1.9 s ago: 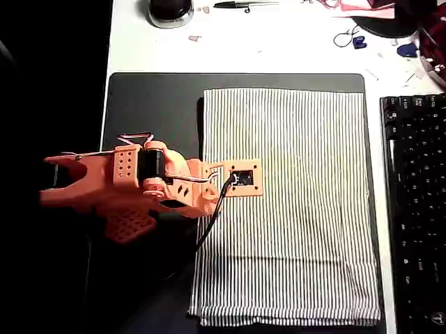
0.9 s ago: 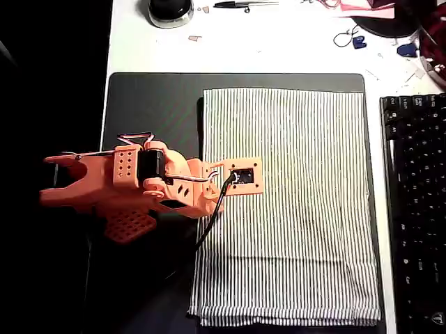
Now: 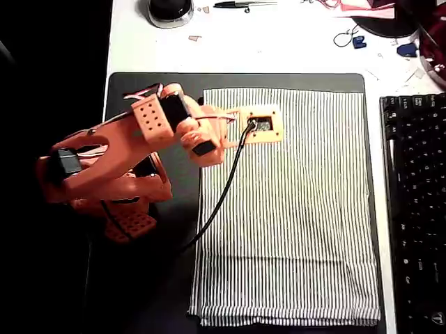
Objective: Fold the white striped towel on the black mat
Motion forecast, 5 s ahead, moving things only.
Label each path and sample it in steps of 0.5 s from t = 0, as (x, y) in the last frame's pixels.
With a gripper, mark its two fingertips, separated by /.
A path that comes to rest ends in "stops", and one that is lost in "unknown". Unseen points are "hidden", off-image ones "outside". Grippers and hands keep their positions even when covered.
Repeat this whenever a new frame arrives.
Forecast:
white striped towel: (285, 208) (285, 208) (285, 208) (285, 208) (285, 208) (285, 208) (285, 208) (285, 208) (285, 208) (285, 207) (285, 197)
orange robot gripper: (215, 157)/(215, 148) (232, 127)/(232, 113) (261, 106)/(261, 88) (275, 102)/(276, 81) (281, 113)/(285, 87) (282, 116)/(286, 94) (280, 101)/(282, 82) (275, 85)/(277, 65) (277, 111)/(281, 82) (277, 115)/(280, 98) (280, 102)/(282, 95)

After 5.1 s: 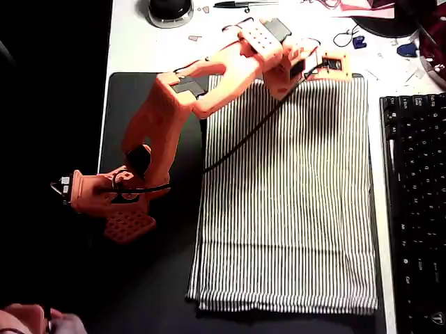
white striped towel: (285, 196) (283, 171) (284, 188) (286, 214) (286, 235) (282, 246) (280, 250) stops
orange robot gripper: (281, 99)/(282, 94) (271, 79)/(272, 73) (272, 129)/(273, 124) (282, 192)/(283, 187) (282, 243)/(284, 238) (268, 273)/(270, 267) (249, 280)/(255, 272) (225, 257)/(236, 247) (203, 238)/(221, 226) (187, 240)/(217, 224) (192, 241)/(219, 228)

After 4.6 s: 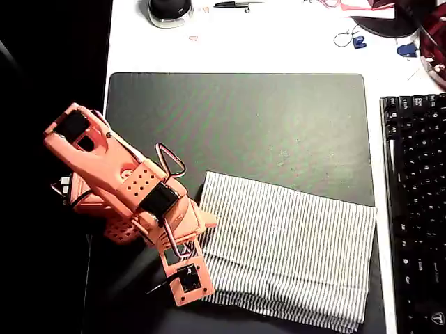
white striped towel: (280, 250) (280, 251) (275, 253) (263, 259) (280, 266) (295, 267) (308, 268) stops
orange robot gripper: (184, 241)/(216, 224) (194, 241)/(220, 228) (199, 241)/(217, 233) (195, 239)/(203, 236) (250, 255)/(256, 253) (314, 261)/(325, 255) (334, 261)/(368, 235) (324, 247)/(343, 228) (319, 234)/(322, 225) (323, 248)/(325, 242) (325, 280)/(327, 273)

